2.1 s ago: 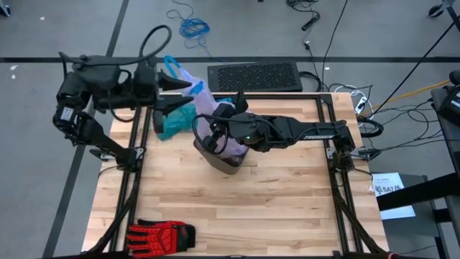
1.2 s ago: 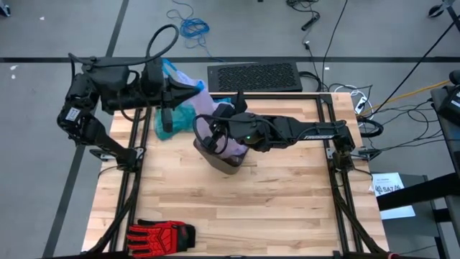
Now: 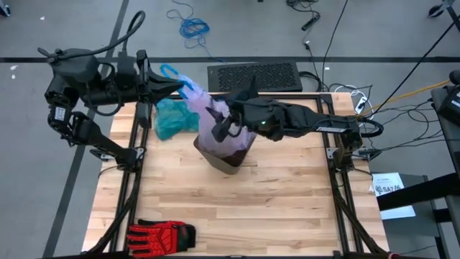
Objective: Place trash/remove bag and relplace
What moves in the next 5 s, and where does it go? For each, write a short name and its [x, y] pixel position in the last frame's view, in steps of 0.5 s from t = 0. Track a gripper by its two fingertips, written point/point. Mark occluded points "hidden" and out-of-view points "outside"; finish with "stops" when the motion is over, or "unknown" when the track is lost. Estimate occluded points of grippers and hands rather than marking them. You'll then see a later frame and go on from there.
robot's left gripper: [183, 83]/[183, 83] [183, 84]/[183, 84] [183, 82]/[183, 82] [176, 74]/[176, 74] [171, 72]/[171, 72] [171, 74]/[171, 74] [171, 73]/[171, 73] [170, 72]/[170, 72] [170, 73]/[170, 73] [169, 71]/[169, 71] [153, 62]/[153, 62]
robot's right gripper: [207, 107]/[216, 96] [196, 111]/[208, 94] [193, 103]/[202, 94] [199, 101]/[200, 101] [197, 110]/[200, 107] [205, 110]/[212, 95] [209, 115]/[217, 101] [207, 111]/[214, 98] [186, 118]/[192, 108] [199, 115]/[199, 115] [206, 115]/[206, 115]

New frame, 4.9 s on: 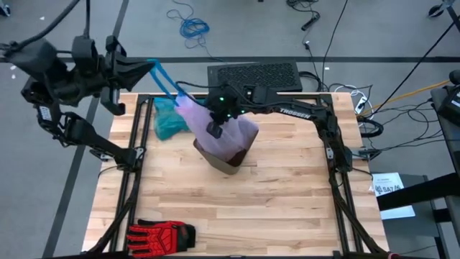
purple trash bag with blue drawstrings: [216, 127] [220, 122] [223, 118] [223, 120] [226, 115] [225, 117] [224, 121] stops
robot's left gripper: [154, 62]/[154, 62] [157, 67]/[157, 68] [167, 79]/[167, 80] [170, 82]/[170, 82] [170, 81]/[170, 81] [170, 80]/[170, 80] [177, 82]/[177, 82] [190, 91]/[190, 91] [194, 92]/[194, 93] stops
robot's right gripper: [206, 117]/[206, 117] [211, 103]/[213, 98] [216, 90]/[219, 80] [224, 96]/[230, 83] [229, 87]/[233, 74] [245, 114]/[250, 101] [219, 82]/[223, 72] [195, 79]/[201, 75] [192, 80]/[194, 79] [191, 83]/[192, 83] [196, 71]/[196, 71]

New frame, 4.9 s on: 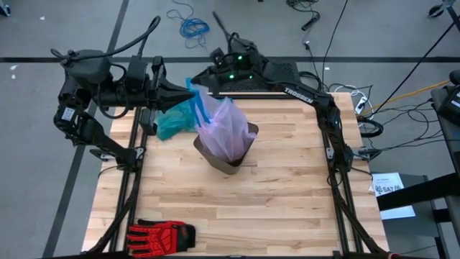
purple trash bag with blue drawstrings: [222, 126] [225, 119] [227, 116] [227, 118] [227, 120] stops
robot's left gripper: [195, 93]/[195, 93] [195, 96]/[195, 96] [191, 68]/[192, 72] [198, 64]/[204, 75] [200, 61]/[207, 72] [210, 74]/[211, 75] [193, 64]/[193, 64] [192, 64]/[192, 64] [189, 59]/[189, 59] [183, 55]/[183, 55] [182, 57]/[182, 57]
robot's right gripper: [192, 80]/[192, 80] [214, 49]/[214, 49] [214, 57]/[214, 57] [211, 66]/[211, 66] [210, 74]/[210, 74] [210, 74]/[210, 74] [220, 70]/[219, 63] [214, 95]/[213, 91] [210, 105]/[210, 105] [211, 108]/[211, 107] [225, 91]/[222, 78]

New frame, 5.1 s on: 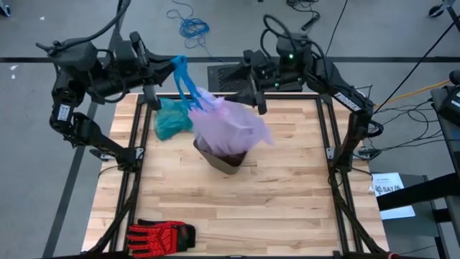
purple trash bag with blue drawstrings: [226, 122] [224, 121] [220, 123] [213, 125] [211, 125] [214, 125] [222, 117] [231, 100] [263, 77] [268, 84] [291, 95]
robot's left gripper: [183, 58]/[183, 58] [182, 59]/[182, 59] [179, 60]/[179, 60] [175, 59]/[175, 59] [170, 57]/[170, 57] [160, 52]/[160, 52] [154, 41]/[157, 52] [160, 47]/[163, 63] [160, 47]/[164, 62] stops
robot's right gripper: [225, 96]/[222, 80] [226, 95]/[228, 78] [204, 115]/[210, 99] [178, 128]/[184, 111] [178, 119]/[179, 118] [182, 121]/[182, 121] [189, 104]/[189, 104] [204, 76]/[204, 76] [246, 45]/[246, 45] [256, 56]/[256, 56] [282, 73]/[282, 73]

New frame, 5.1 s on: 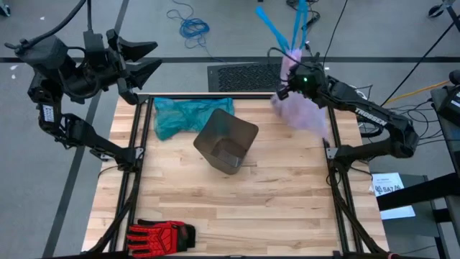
purple trash bag with blue drawstrings: [297, 97] [298, 101] [299, 105] [299, 108] [296, 107] [297, 109] [302, 113] stops
robot's left gripper: [159, 44]/[164, 58] [163, 42]/[170, 55] [166, 42]/[174, 52] [165, 49]/[173, 56] [171, 49]/[171, 49] [186, 54]/[186, 54] [175, 53]/[175, 53] [173, 57]/[173, 57] [169, 66]/[169, 66] [172, 79]/[172, 79] [177, 93]/[177, 93]
robot's right gripper: [287, 75]/[287, 75] [284, 84]/[284, 84] [285, 98]/[285, 98] [282, 93]/[287, 91] [283, 76]/[292, 72] [294, 99]/[295, 99] [295, 118]/[295, 118] [299, 111]/[299, 111] [300, 88]/[300, 88] [300, 83]/[300, 83] [295, 87]/[295, 87]

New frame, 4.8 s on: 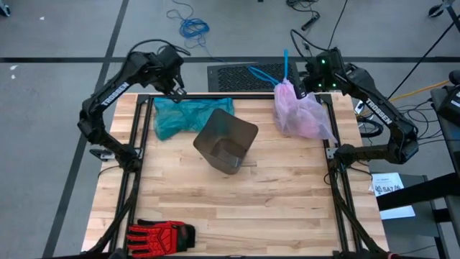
robot's left gripper: [169, 88]/[169, 88] [178, 95]/[178, 95] [174, 100]/[176, 101] [171, 98]/[176, 103] [172, 100]/[177, 105] [173, 100]/[178, 105] [177, 103]/[177, 104] [174, 98]/[174, 98] [172, 92]/[173, 93] [170, 95]/[175, 101] [170, 101]/[174, 107]
robot's right gripper: [298, 85]/[298, 85] [291, 89]/[291, 89] [286, 93]/[286, 93] [284, 94]/[284, 94] [284, 95]/[284, 95] [283, 95]/[283, 95] [283, 95]/[283, 95] [281, 98]/[281, 98] [278, 97]/[278, 97] [273, 99]/[273, 99] [269, 100]/[269, 100]

